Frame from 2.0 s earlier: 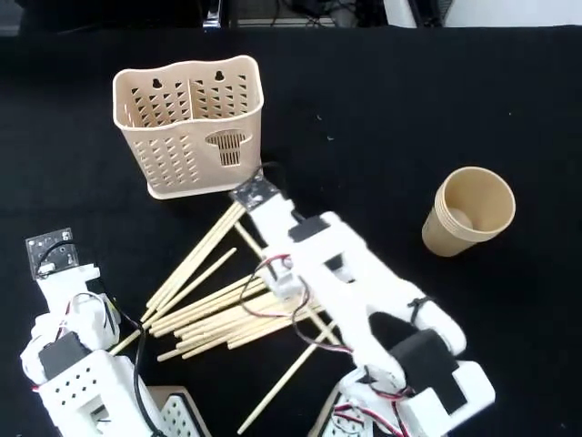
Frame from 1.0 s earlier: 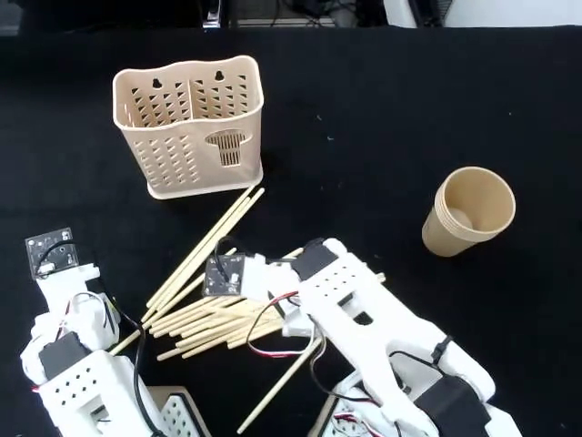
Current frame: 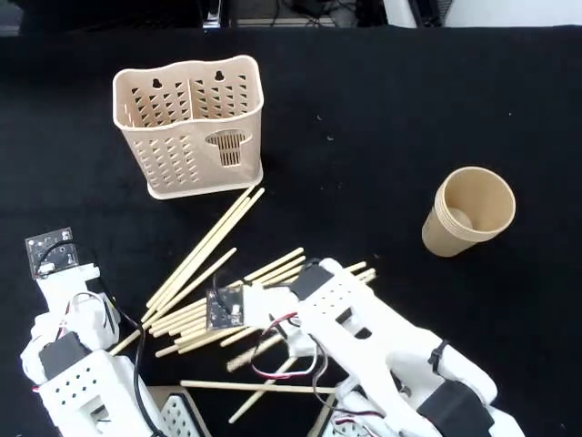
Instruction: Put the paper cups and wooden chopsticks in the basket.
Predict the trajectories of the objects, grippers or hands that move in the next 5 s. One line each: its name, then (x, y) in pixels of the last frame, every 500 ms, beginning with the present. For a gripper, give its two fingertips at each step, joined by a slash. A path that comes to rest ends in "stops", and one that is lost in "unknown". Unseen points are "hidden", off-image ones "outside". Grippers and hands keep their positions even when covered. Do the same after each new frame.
wooden chopstick: (260, 387) (260, 390) (259, 393) (259, 393) (259, 393) (259, 393) (273, 379) (293, 354) (293, 346) (293, 338) (293, 337)
wooden chopstick: (286, 366) (295, 371) (302, 374) (302, 374) (302, 374) (302, 374) (300, 366) (296, 352) (296, 347) stops
wooden chopstick: (301, 321) (301, 327) (301, 332) (301, 332) (301, 332) (301, 332) (301, 332) (298, 332) (292, 332) (285, 332) (279, 334)
left gripper: (111, 320)/(102, 324) (111, 320)/(102, 324) (109, 321)/(100, 325) (101, 323)/(92, 327) (92, 325)/(83, 330) (81, 330)/(72, 335) (71, 335)/(62, 341) (74, 334)/(65, 340) (78, 332)/(69, 338) (83, 330)/(74, 336) (84, 330)/(75, 335)
right gripper: (287, 350)/(286, 320) (285, 359)/(283, 333) (282, 368)/(280, 345) (276, 379)/(275, 356) (269, 390)/(270, 368) (263, 398)/(265, 377) (266, 387)/(268, 370) (276, 362)/(278, 347) (277, 352)/(280, 328) (277, 342)/(282, 309) (276, 332)/(281, 304)

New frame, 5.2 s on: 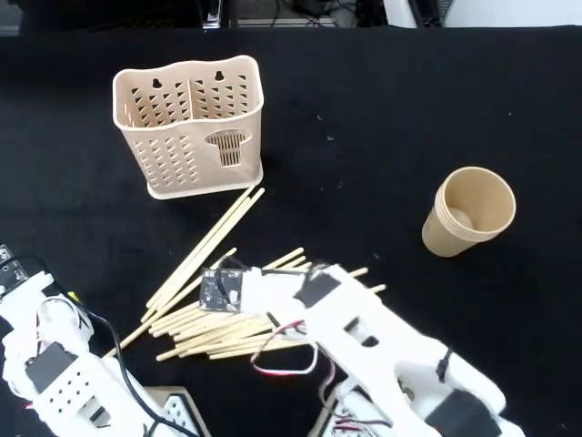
beige plastic basket: (191, 127) (191, 127) (191, 127) (192, 127) (199, 127) (205, 126) (211, 126) (216, 125) (222, 125) (216, 130) (212, 139)
wooden chopstick: (282, 300) (254, 296) (260, 268) (287, 264) (290, 250) (294, 237) (296, 226) stops
wooden chopstick: (260, 311) (254, 297) (256, 278) (270, 309) (271, 314) (272, 319) stops
left gripper: (84, 330)/(75, 335) (84, 330)/(75, 335) (85, 328)/(76, 334) (96, 310)/(85, 315) (111, 239)/(92, 244) (126, 168)/(100, 173) (141, 111)/(107, 117) (152, 111)/(116, 117) (164, 111)/(125, 117) (171, 126)/(142, 131) (167, 141)/(151, 144)
right gripper: (275, 328)/(280, 304) (274, 304)/(276, 295) (285, 288)/(288, 274) (301, 313)/(311, 280) (360, 266)/(382, 246) (419, 219)/(453, 213) (465, 182)/(509, 186) (465, 183)/(508, 186) (464, 184)/(507, 187) (471, 186)/(513, 189) (482, 189)/(523, 193)

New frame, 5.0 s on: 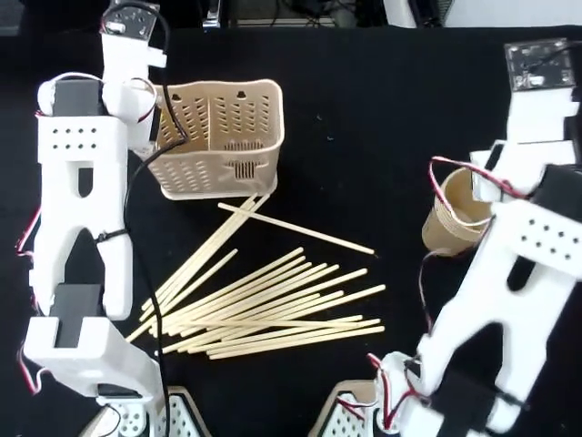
stack of paper cups: (467, 212) (467, 212) (464, 211) (432, 195) (344, 135) (266, 90) (251, 104) (252, 116) (256, 124) (250, 126) (247, 122)
right gripper: (482, 189)/(523, 193) (477, 198)/(509, 204) (478, 199)/(497, 205) (459, 182)/(471, 186) (375, 122)/(391, 123) (299, 78)/(318, 76) (282, 93)/(300, 89) (283, 104)/(301, 99) (283, 108)/(301, 102) (275, 116)/(296, 107) (295, 121)/(323, 109)

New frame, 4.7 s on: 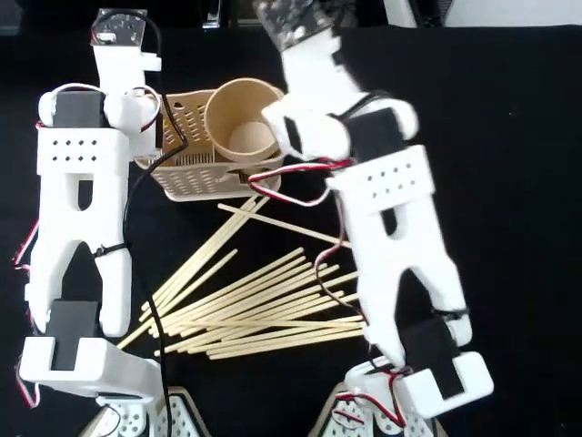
stack of paper cups: (246, 127) (248, 118) (251, 108) stops
wooden chopstick: (294, 338) (294, 338) (294, 338) (294, 338) (294, 338) (294, 338) (291, 335) (284, 329) (277, 322) (277, 299) (284, 259)
wooden chopstick: (296, 343) (296, 343) (296, 343) (296, 343) (296, 343) (296, 343) (297, 345) (297, 350) (297, 356) stops
wooden chopstick: (273, 323) (273, 323) (273, 323) (273, 323) (273, 323) (273, 323) (272, 322) (270, 321) (268, 319) (273, 299) (284, 260)
wooden chopstick: (277, 334) (277, 334) (277, 334) (277, 334) (277, 334) (277, 334) (277, 332) (277, 327) (277, 322) (282, 302) (298, 273)
left gripper: (166, 149)/(155, 151) (169, 140)/(149, 144) (172, 131)/(143, 136) (136, 110)/(101, 118) (100, 154)/(69, 163) (100, 229)/(78, 237) (110, 282)/(94, 288) (122, 296)/(108, 301) (133, 310)/(121, 314) (140, 319)/(129, 322) (140, 319)/(129, 322)
right gripper: (271, 120)/(294, 109) (311, 122)/(342, 108) (350, 123)/(390, 108) (351, 186)/(386, 170) (314, 288)/(333, 262) (296, 332)/(312, 297) (289, 346)/(303, 311) (288, 338)/(297, 313) (286, 331)/(292, 316) (291, 309)/(295, 300) (301, 274)/(306, 265)

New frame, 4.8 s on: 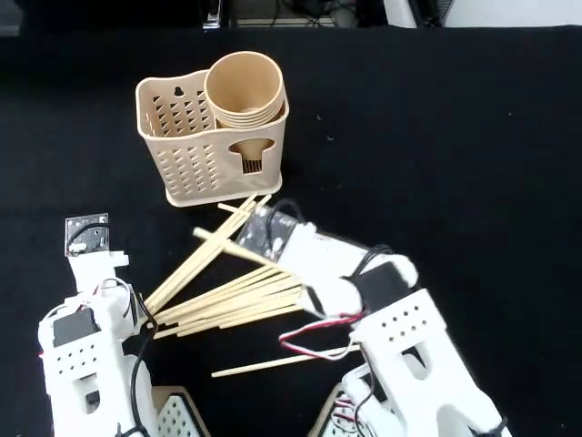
wooden chopstick: (284, 269) (284, 243) (284, 217) (282, 183) (275, 114) (242, 73) (190, 70) (166, 64) (181, 80) (195, 95) (210, 111)
wooden chopstick: (284, 270) (284, 245) (285, 219) (284, 185) (277, 116) (244, 75) (191, 72) (167, 66) (180, 94) (193, 122) (206, 150)
wooden chopstick: (291, 275) (309, 270) (327, 266) (339, 267) (327, 292) (313, 311) (301, 319) (297, 320) stops
right gripper: (299, 281)/(304, 272) (304, 262)/(309, 253) (308, 242)/(315, 234) (307, 213)/(315, 206) (285, 147)/(297, 143) (240, 94)/(254, 90) (180, 67)/(194, 62) (152, 47)/(166, 43) (163, 69)/(182, 60) (174, 90)/(197, 77) (185, 111)/(213, 95)

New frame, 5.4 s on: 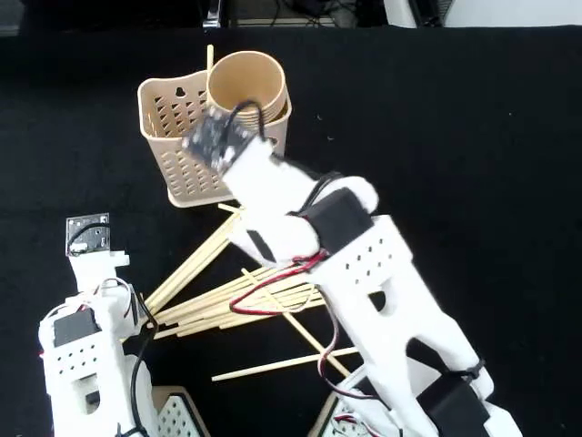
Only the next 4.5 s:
wooden chopstick: (297, 361) (297, 361) (297, 361) (297, 361) (297, 360) (296, 358) (296, 357) (296, 345) (298, 313) (303, 228)
wooden chopstick: (297, 322) (297, 322) (297, 322) (299, 325) (299, 329) (298, 337) (296, 345) (295, 341) (297, 311) (305, 229)
right gripper: (235, 217)/(259, 197) (271, 310)/(286, 290) (280, 341)/(296, 312) (283, 331)/(291, 315) (284, 331)/(287, 321) (281, 342)/(283, 331) (278, 354)/(280, 341) (277, 348)/(279, 338) (286, 316)/(289, 307) (307, 237)/(314, 229)

